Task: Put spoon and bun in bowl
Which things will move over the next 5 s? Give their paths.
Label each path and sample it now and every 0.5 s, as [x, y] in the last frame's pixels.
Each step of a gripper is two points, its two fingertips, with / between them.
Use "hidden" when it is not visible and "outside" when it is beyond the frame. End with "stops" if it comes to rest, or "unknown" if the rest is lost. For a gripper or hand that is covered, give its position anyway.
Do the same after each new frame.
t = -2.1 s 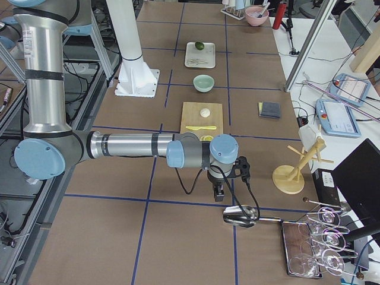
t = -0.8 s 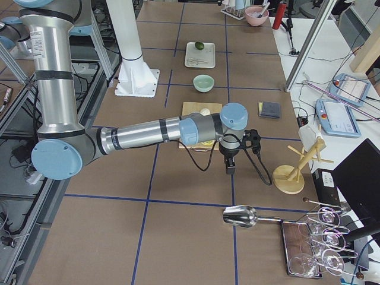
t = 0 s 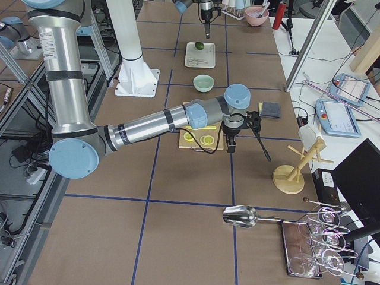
white spoon: [198, 61] [198, 61] [198, 61] [198, 61] [198, 61] [198, 60] [201, 61] [207, 62] [213, 64] hidden hidden
robot's left gripper: [207, 34]/[207, 39] [203, 51]/[203, 56] [201, 55]/[202, 61] [200, 58]/[200, 63] [199, 59]/[199, 63] [199, 61]/[199, 62] [202, 55]/[202, 56] [210, 53]/[210, 54] [213, 64]/[214, 65] [213, 73]/[214, 73] [207, 79]/[208, 79]
robot's right gripper: [228, 132]/[229, 150] [227, 117]/[227, 134] [226, 109]/[225, 126] [226, 107]/[225, 124] [227, 107]/[226, 124] [227, 106]/[226, 123] [226, 103]/[225, 119] [223, 100]/[222, 115] [214, 102]/[213, 115] [208, 102]/[207, 114] [208, 104]/[207, 116]

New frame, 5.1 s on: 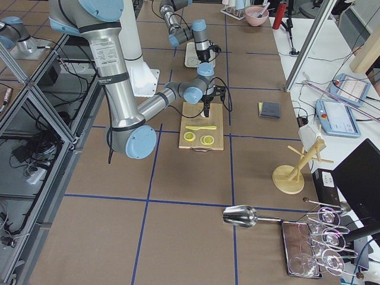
round white bun: [205, 112] [205, 112] [205, 112] [206, 111] [207, 110] [209, 106] [212, 96] [209, 85] [205, 79] [201, 82] [201, 82]
robot's left gripper: [207, 79]/[208, 80] [207, 79]/[208, 80] [211, 78]/[212, 78] [212, 78]/[213, 78] [211, 77]/[214, 78] [211, 73]/[216, 76] [212, 61]/[216, 65] [218, 44]/[221, 49] [226, 27]/[227, 33] [228, 15]/[227, 22] [227, 1]/[224, 8]
robot's right gripper: [208, 105]/[207, 116] [208, 105]/[207, 115] [208, 105]/[207, 114] [208, 110]/[208, 111] [208, 109]/[208, 110] [211, 106]/[211, 106] [216, 93]/[216, 93] [214, 79]/[214, 80] [209, 75]/[209, 76] [209, 71]/[208, 77] [212, 66]/[211, 78]

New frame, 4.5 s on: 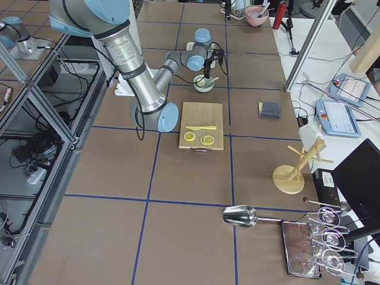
robot's left gripper: [228, 14]/[227, 21] [227, 0]/[224, 7] outside outside outside stops
robot's right gripper: [209, 70]/[208, 78] [213, 67]/[212, 78] [222, 84]/[225, 96] [227, 115]/[232, 129] [226, 146]/[233, 163] [225, 171]/[231, 191] [218, 187]/[223, 209] [212, 192]/[214, 215] [215, 193]/[215, 215] stops

